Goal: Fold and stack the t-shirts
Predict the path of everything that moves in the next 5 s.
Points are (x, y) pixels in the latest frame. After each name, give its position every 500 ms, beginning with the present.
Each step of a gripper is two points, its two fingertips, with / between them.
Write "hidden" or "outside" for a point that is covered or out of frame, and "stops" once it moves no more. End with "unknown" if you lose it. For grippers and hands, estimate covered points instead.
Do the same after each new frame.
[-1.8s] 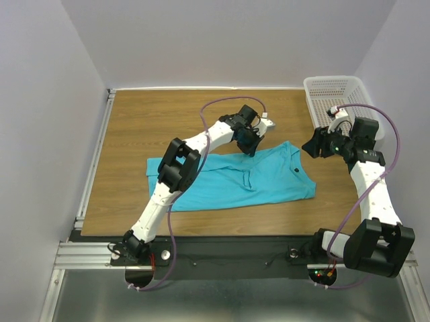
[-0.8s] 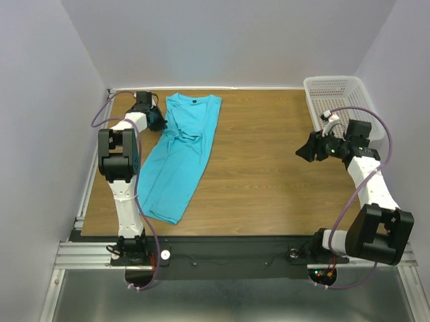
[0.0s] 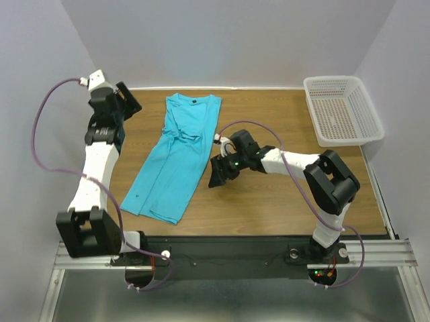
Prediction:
turquoise t-shirt: (178, 159) (178, 159) (178, 159) (178, 159) (178, 159) (178, 159) (180, 161) (189, 168) (199, 171) stops
left gripper: (132, 116)/(142, 108) (130, 131)/(140, 123) (129, 142)/(138, 135) (127, 145)/(137, 138) (125, 149)/(135, 141) (123, 155)/(133, 147) (124, 159)/(134, 151) (130, 162)/(139, 155) (145, 165)/(155, 153) (159, 174)/(169, 164) (170, 190)/(181, 182)
right gripper: (209, 187)/(224, 184) (206, 207)/(222, 203) (198, 226)/(216, 220) (190, 231)/(210, 218) (191, 233)/(208, 217) (182, 232)/(192, 224) (191, 233)/(196, 229) (216, 236)/(220, 234) (238, 235)/(242, 233) (231, 205)/(246, 230) (231, 200)/(250, 233)

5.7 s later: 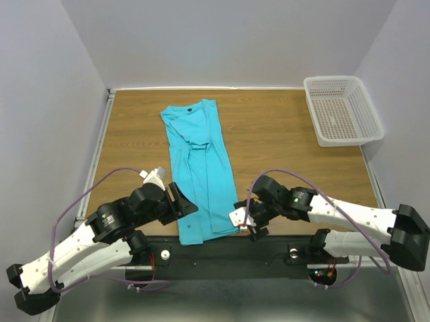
left gripper: (186, 216)/(198, 209) (184, 210)/(196, 202) (182, 208)/(193, 200) (182, 209)/(193, 201) (186, 213)/(197, 205) (189, 217)/(201, 209) (191, 224)/(203, 218) (190, 239)/(202, 235) (193, 240)/(204, 237) (195, 243)/(201, 241) (200, 242)/(204, 240)
right gripper: (235, 205)/(256, 240) (227, 212)/(244, 242) (227, 218)/(240, 239) (236, 230)/(240, 237) (241, 230)/(246, 236) (247, 231)/(251, 236) (249, 224)/(256, 236) (247, 208)/(261, 236) (250, 209)/(264, 237) (247, 211)/(261, 237) (249, 218)/(261, 235)

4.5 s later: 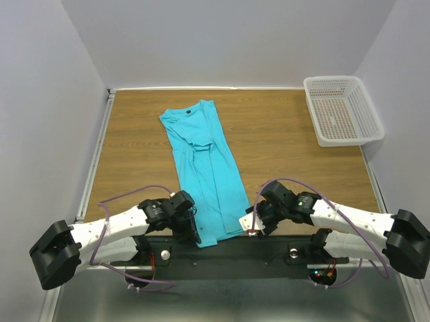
turquoise t-shirt: (206, 172) (206, 172) (205, 169) (203, 158) (201, 151) (200, 146) stops
left gripper: (195, 243)/(201, 241) (200, 242)/(204, 240) (202, 233)/(205, 230) (195, 201)/(197, 199) (185, 168)/(187, 166) (180, 151)/(182, 149) (178, 149)/(180, 147) (172, 146)/(176, 142) (160, 147)/(169, 140) (171, 179)/(180, 171) (177, 190)/(185, 182)
right gripper: (247, 211)/(261, 237) (249, 218)/(261, 235) (252, 221)/(256, 225) (243, 188)/(246, 190) (230, 157)/(232, 159) (222, 141)/(224, 143) (220, 137)/(222, 139) (222, 140)/(229, 142) (229, 150)/(246, 150) (235, 170)/(253, 168) (238, 179)/(256, 176)

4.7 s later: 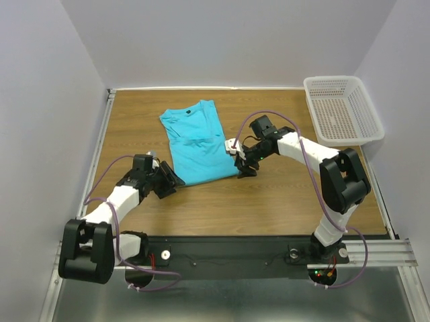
turquoise t-shirt: (199, 144) (199, 144) (199, 144) (199, 146) (202, 152) (202, 152) (202, 147) (200, 138) (197, 129) (198, 121) (198, 118)
left gripper: (175, 192)/(185, 183) (177, 189)/(185, 182) (180, 187)/(185, 182) (182, 186)/(184, 183) (183, 189)/(185, 187) (179, 171)/(181, 169) (176, 150)/(178, 148) (176, 135)/(178, 133) (174, 118)/(176, 116) (173, 108)/(175, 106) (173, 105)/(175, 103)
right gripper: (238, 178)/(256, 175) (239, 181)/(256, 177) (238, 180)/(251, 177) (236, 177)/(243, 176) (238, 176)/(241, 176) (232, 158)/(235, 159) (225, 136)/(227, 138) (223, 124)/(226, 125) (221, 114)/(223, 116) (222, 101)/(224, 104) (223, 97)/(224, 99)

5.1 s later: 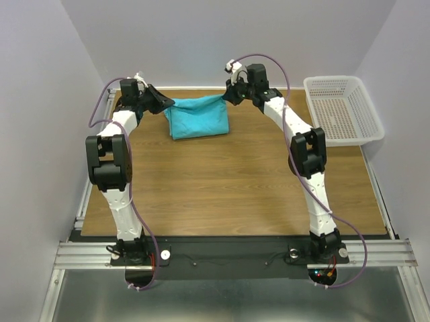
turquoise t-shirt: (198, 117) (198, 113) (198, 111) (197, 109) (195, 110) (193, 111) (189, 110) (185, 110) (185, 110) (185, 110) (186, 114)
left gripper: (173, 104)/(175, 102) (171, 102)/(173, 100) (171, 99)/(173, 97) (171, 96)/(173, 94) (168, 99)/(170, 97) (166, 101)/(168, 99) (161, 104)/(163, 101) (151, 109)/(158, 97) (151, 115)/(160, 103) (163, 132)/(172, 122) (170, 137)/(176, 132)
right gripper: (222, 97)/(224, 99) (222, 91)/(224, 93) (221, 90)/(223, 92) (221, 87)/(222, 89) (218, 91)/(220, 93) (216, 91)/(217, 93) (214, 90)/(216, 101) (208, 104)/(215, 114) (220, 117)/(234, 123) (241, 141)/(256, 145) (244, 144)/(260, 149)

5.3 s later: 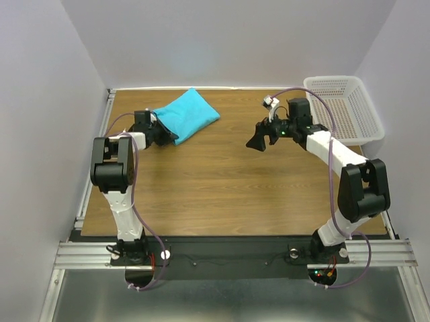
turquoise t-shirt: (186, 117) (197, 144) (205, 166) (205, 166) (205, 166) (205, 166) (204, 166) (203, 168) stops
left gripper: (175, 140)/(178, 138) (177, 164)/(184, 157) (175, 179)/(184, 170) (162, 164)/(170, 156) (167, 159)/(173, 153) (167, 158)/(169, 156) (166, 161)/(168, 159) (159, 164)/(163, 159) (149, 167)/(157, 158) (183, 179)/(193, 172) (203, 188)/(210, 182)
right gripper: (246, 146)/(262, 151) (238, 147)/(255, 150) (230, 152)/(248, 152) (220, 168)/(237, 165) (219, 176)/(236, 171) (220, 176)/(236, 171) (220, 176)/(236, 171) (220, 175)/(236, 170) (221, 175)/(236, 170) (204, 147)/(219, 144) (202, 146)/(215, 143)

